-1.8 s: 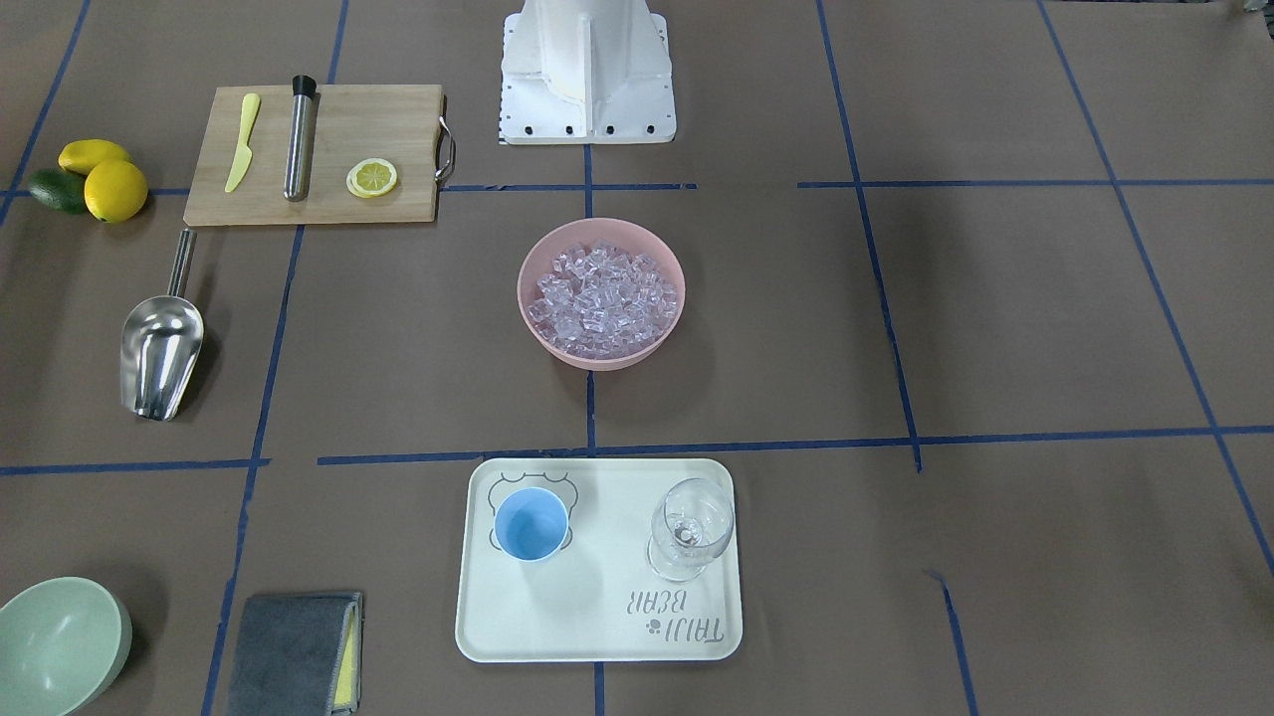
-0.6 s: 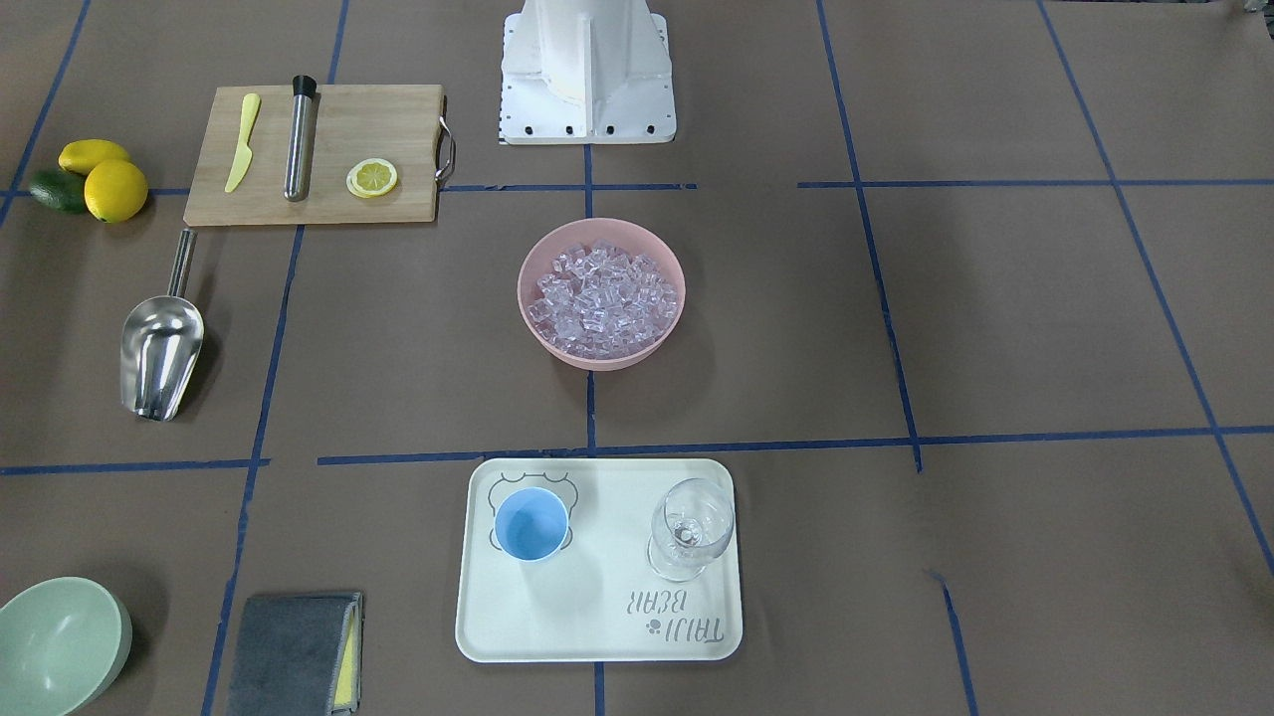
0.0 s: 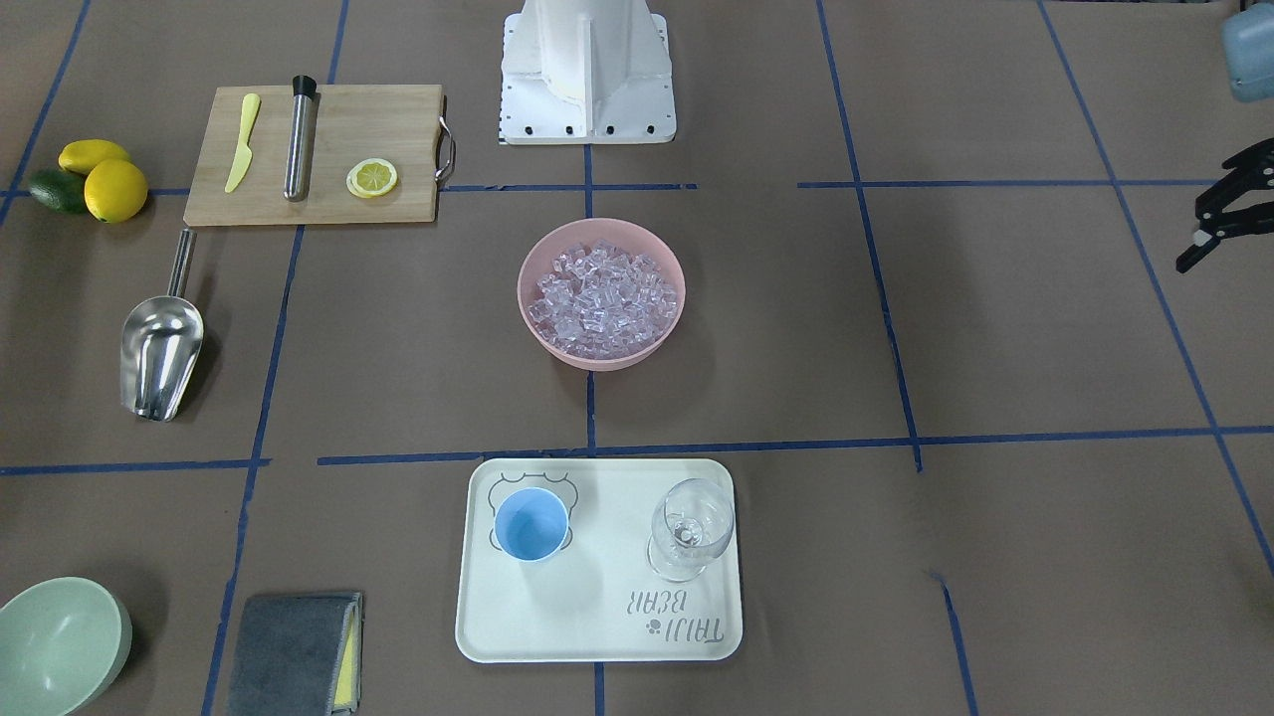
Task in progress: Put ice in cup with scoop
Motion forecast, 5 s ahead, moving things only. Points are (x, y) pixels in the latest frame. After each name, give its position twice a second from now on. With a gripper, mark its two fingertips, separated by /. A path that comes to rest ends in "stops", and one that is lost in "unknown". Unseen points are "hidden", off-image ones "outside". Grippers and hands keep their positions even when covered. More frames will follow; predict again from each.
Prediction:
metal scoop: (163, 342) (163, 342) (163, 342) (163, 342) (163, 342) (163, 342) (147, 341) (127, 341) (124, 345) (155, 342) (192, 337)
robot's left gripper: (1272, 323)/(1181, 270) (1180, 343)/(1101, 280) (1172, 351)/(1094, 285) (1149, 353)/(1074, 287) (1144, 352)/(1070, 286) (1143, 349)/(1069, 282) (1142, 348)/(1068, 281) (1088, 344)/(1023, 276) (893, 343)/(855, 272) (841, 338)/(808, 269) (817, 326)/(785, 258)
robot's right gripper: outside outside (136, 283)/(68, 282) (216, 274)/(151, 269) (226, 272)/(162, 266) (223, 275)/(176, 270) (205, 274)/(190, 273) (187, 264)/(172, 264) (189, 269)/(173, 271) (197, 289)/(178, 293) (212, 307)/(191, 314)

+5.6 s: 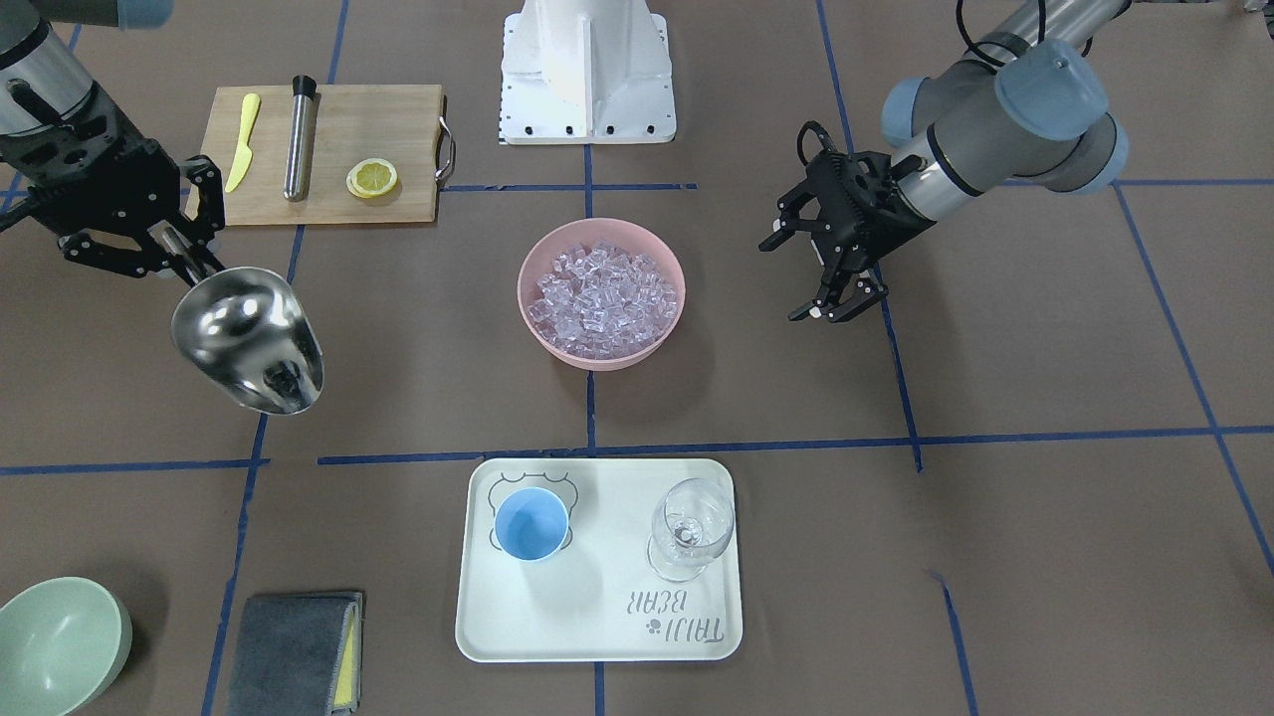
metal scoop: (239, 330) (299, 307) (360, 283) (405, 265) (428, 254) (446, 247) (466, 247) (487, 250) (488, 249) (486, 244) (484, 239)
robot's left gripper: (778, 312)/(753, 249) (731, 308)/(708, 246) (711, 309)/(692, 248) (694, 324)/(684, 265) (692, 331)/(683, 272) (690, 333)/(682, 274) (690, 334)/(681, 276) stops
robot's right gripper: (244, 251)/(226, 264) (296, 240)/(282, 253) (290, 230)/(278, 244) (312, 224)/(301, 238) (336, 214)/(326, 227) (345, 206)/(337, 220) (371, 209)/(366, 224) (399, 210)/(394, 225) (401, 209)/(397, 224) (391, 199)/(387, 214) (395, 197)/(392, 212)

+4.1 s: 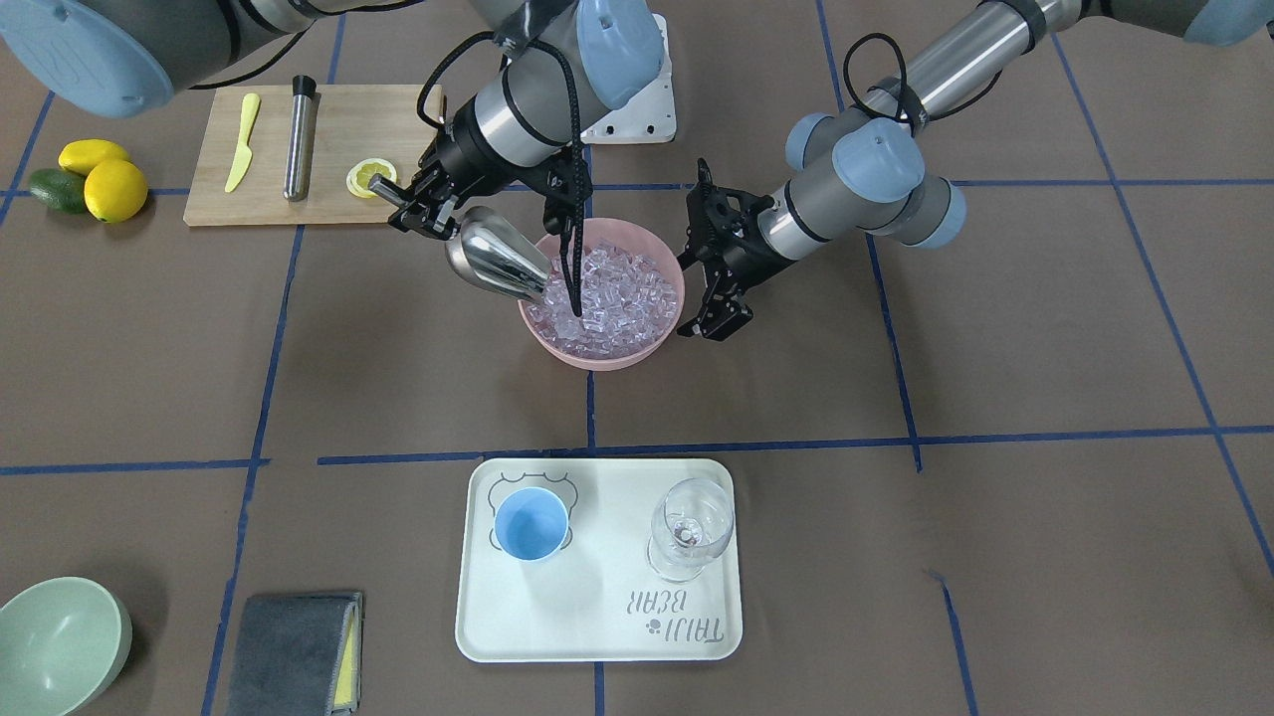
metal scoop: (488, 249) (486, 243) (484, 238) (494, 242) (504, 247) (511, 251) (518, 253) (525, 256) (537, 264) (543, 272) (542, 278)
robot's right gripper: (401, 208)/(397, 224) (391, 198)/(388, 213) (396, 197)/(393, 213) (411, 203)/(408, 219) (420, 205)/(417, 221) (432, 210)/(429, 225) (438, 215)/(436, 230) (446, 224)/(444, 239) (456, 236)/(454, 251) (464, 249)/(463, 264) (461, 264)/(460, 278)

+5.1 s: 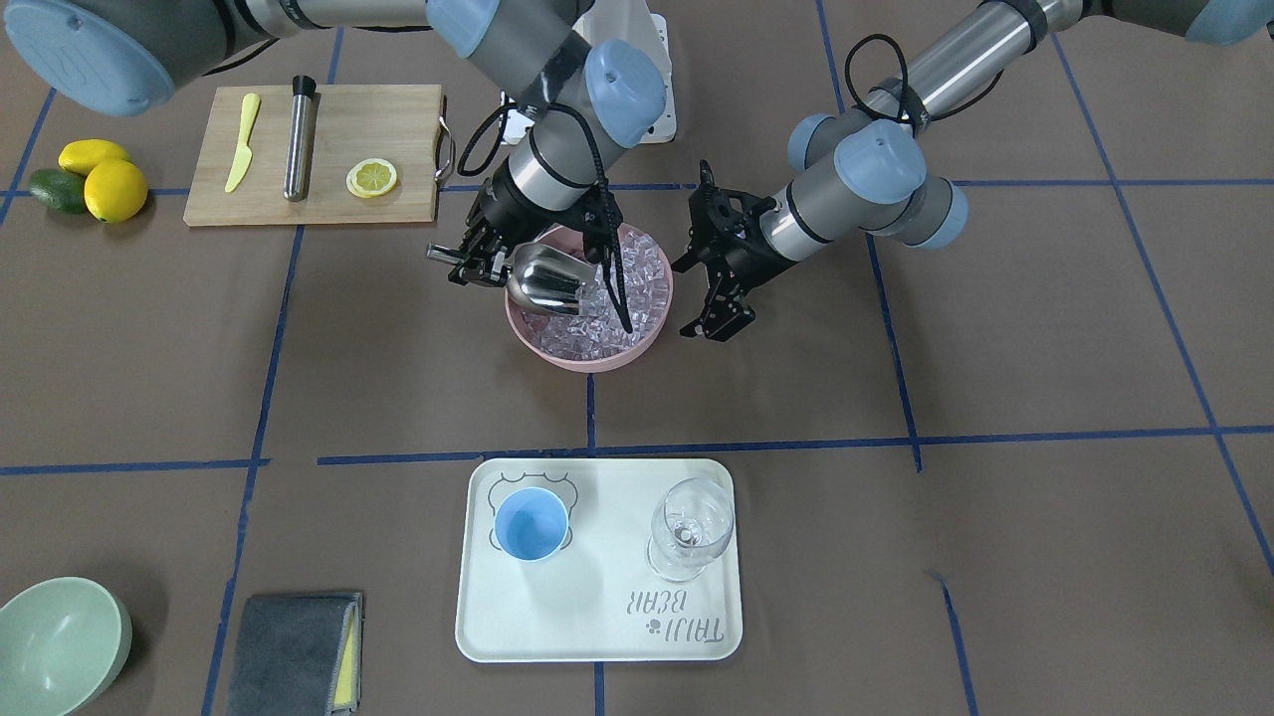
metal scoop: (541, 278) (534, 280) (533, 282) (546, 286) (545, 284) (542, 281) (539, 278) (532, 269) (472, 360) (410, 455) (425, 455)
portion of clear ice cubes: (585, 296) (582, 295) (582, 295) (590, 296) (586, 296) (580, 295) (574, 294) (560, 287) (494, 379) (426, 475) (441, 475)
robot's right gripper: (459, 265)/(458, 279) (448, 270)/(447, 284) (456, 275)/(454, 289) (469, 281)/(466, 295) (463, 274)/(460, 288) (464, 273)/(461, 287) (448, 271)/(442, 285) (419, 258)/(407, 272) (319, 302)/(301, 315) (353, 374)/(335, 387) (398, 387)/(382, 400)

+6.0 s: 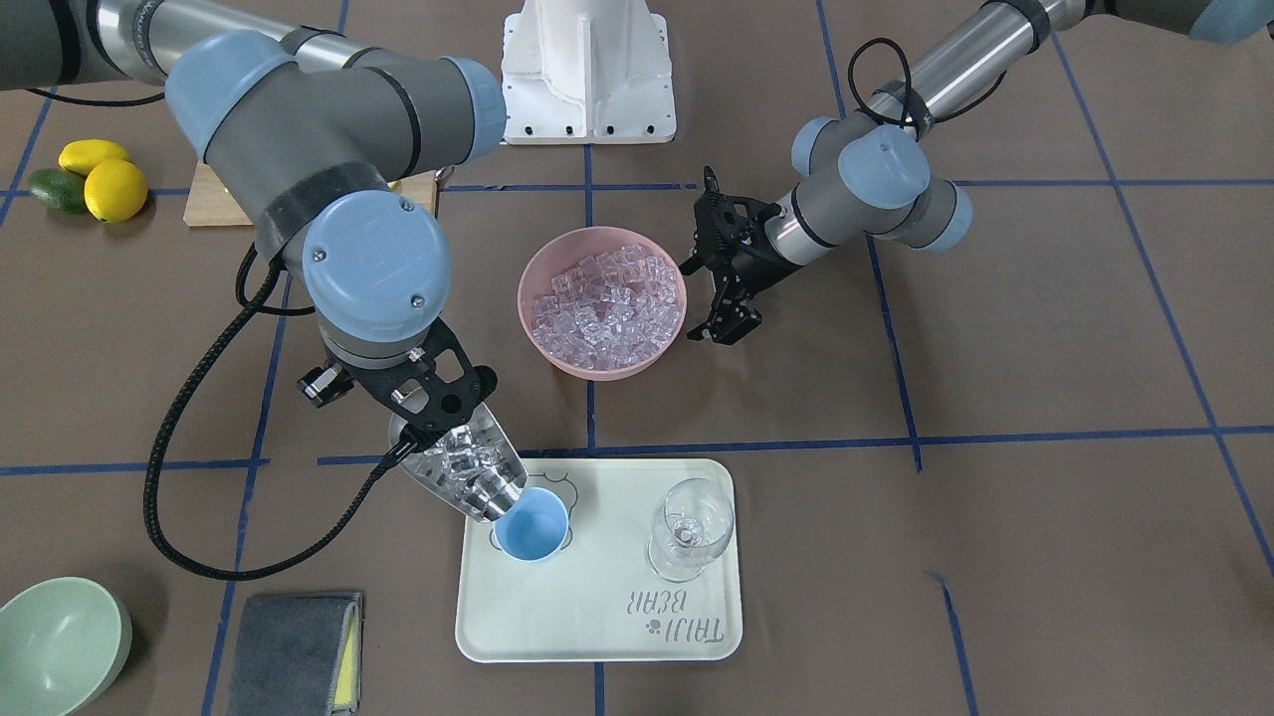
metal scoop: (456, 453) (463, 457) (464, 457) (445, 444) (398, 412) (336, 389) (224, 394) (111, 399) (44, 402) hidden hidden
portion of clear ice cubes: (472, 475) (486, 482) (503, 499) (524, 531) stops
robot's left gripper: (691, 336)/(681, 277) (692, 336)/(682, 277) (692, 336)/(682, 276) (691, 335)/(682, 276) (692, 335)/(682, 276) (713, 341)/(701, 279) (832, 363)/(804, 299) (1046, 385)/(968, 336) (1197, 395)/(1089, 370) (1218, 392)/(1109, 362) outside/(1163, 388)
robot's right gripper: (380, 357)/(364, 370) (386, 354)/(370, 367) (389, 354)/(373, 367) (373, 349)/(358, 362) (357, 345)/(342, 359) (252, 302)/(236, 316) (197, 288)/(179, 301) (91, 303)/(70, 315) outside outside outside

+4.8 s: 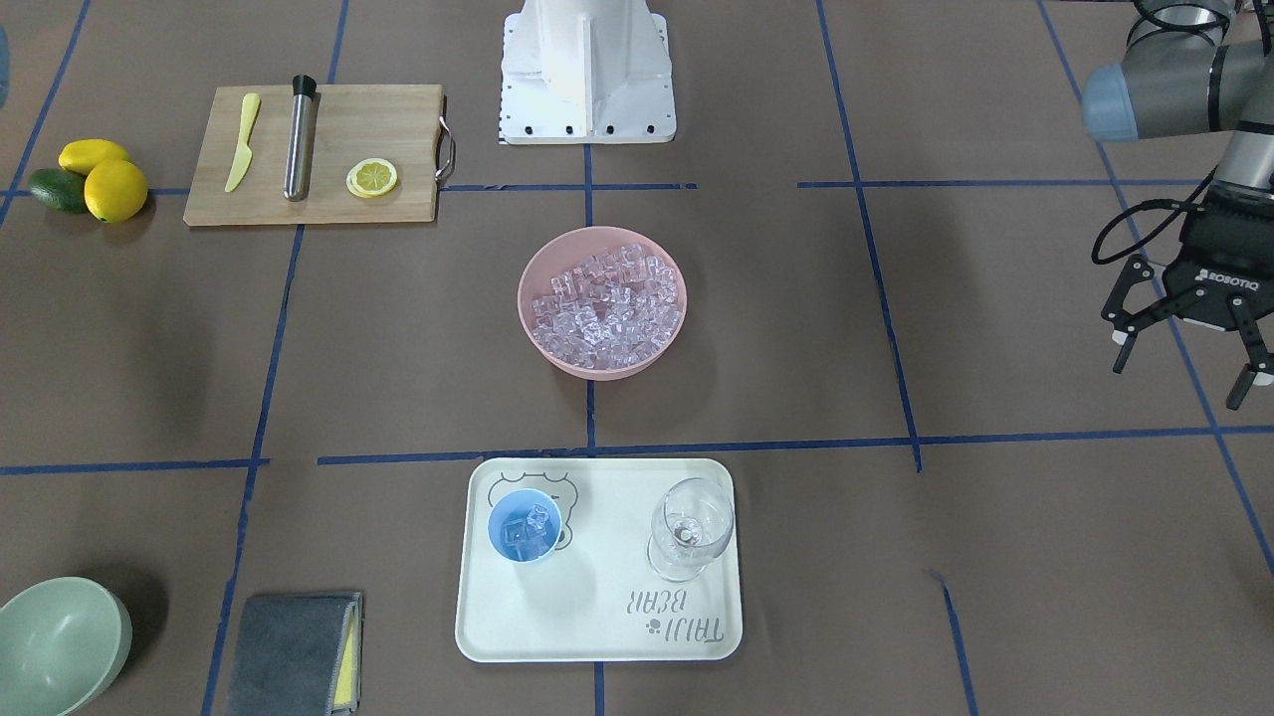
metal scoop: hidden hidden hidden hidden (105, 330) (117, 330) (131, 330) stops
robot's left gripper: (1232, 412)/(1128, 379) outside/(1199, 376) outside/(1222, 364) outside/(1214, 359) outside/(1214, 358) outside/(1214, 359) outside/(1214, 360) outside/(1214, 361) outside/(1249, 359) outside outside
robot's right gripper: outside outside (16, 307)/outside (121, 276)/(103, 276) (147, 253)/(130, 252) (169, 254)/(153, 253) (180, 255)/(134, 251) (168, 254)/(96, 249) (27, 267)/outside outside outside

